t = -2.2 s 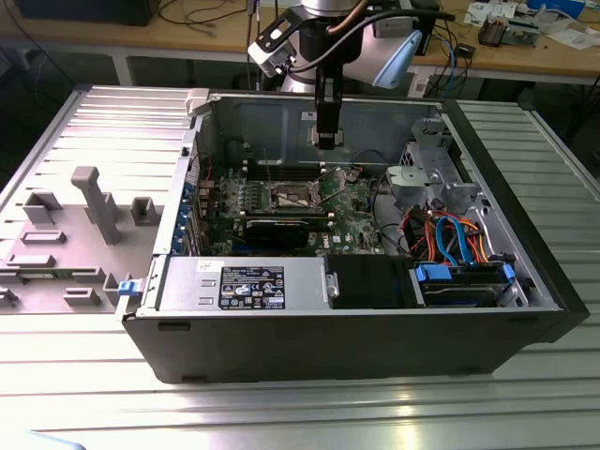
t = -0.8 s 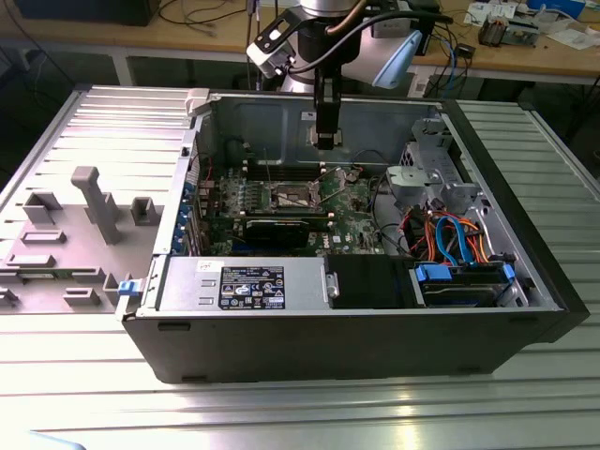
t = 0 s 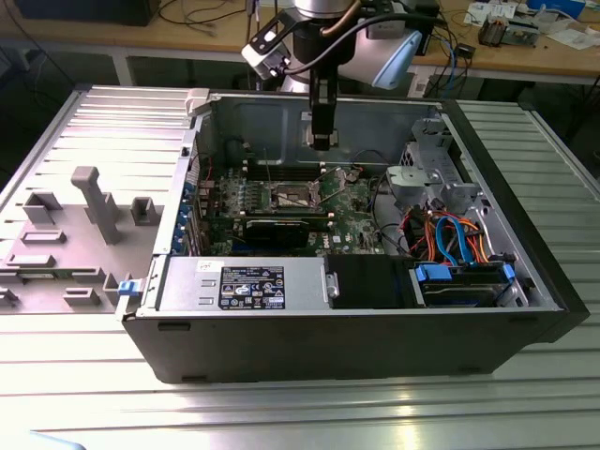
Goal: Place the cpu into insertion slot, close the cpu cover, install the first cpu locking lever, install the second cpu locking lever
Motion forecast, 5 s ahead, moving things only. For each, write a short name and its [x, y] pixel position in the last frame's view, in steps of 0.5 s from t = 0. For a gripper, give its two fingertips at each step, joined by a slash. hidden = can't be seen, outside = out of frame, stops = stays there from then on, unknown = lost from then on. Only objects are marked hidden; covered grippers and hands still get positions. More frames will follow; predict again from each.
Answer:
square silver CPU: [322, 138] [318, 142] [317, 145] [317, 147] [317, 147] [317, 148] [316, 151] [315, 153] [315, 155] stops
gripper: [320, 160]/[320, 141] [317, 164]/[317, 144] [316, 168]/[316, 148] [316, 170]/[315, 150] [316, 170]/[315, 150] [315, 170]/[315, 150] [315, 172]/[315, 153] [315, 176]/[314, 156] [315, 177]/[314, 158] stops

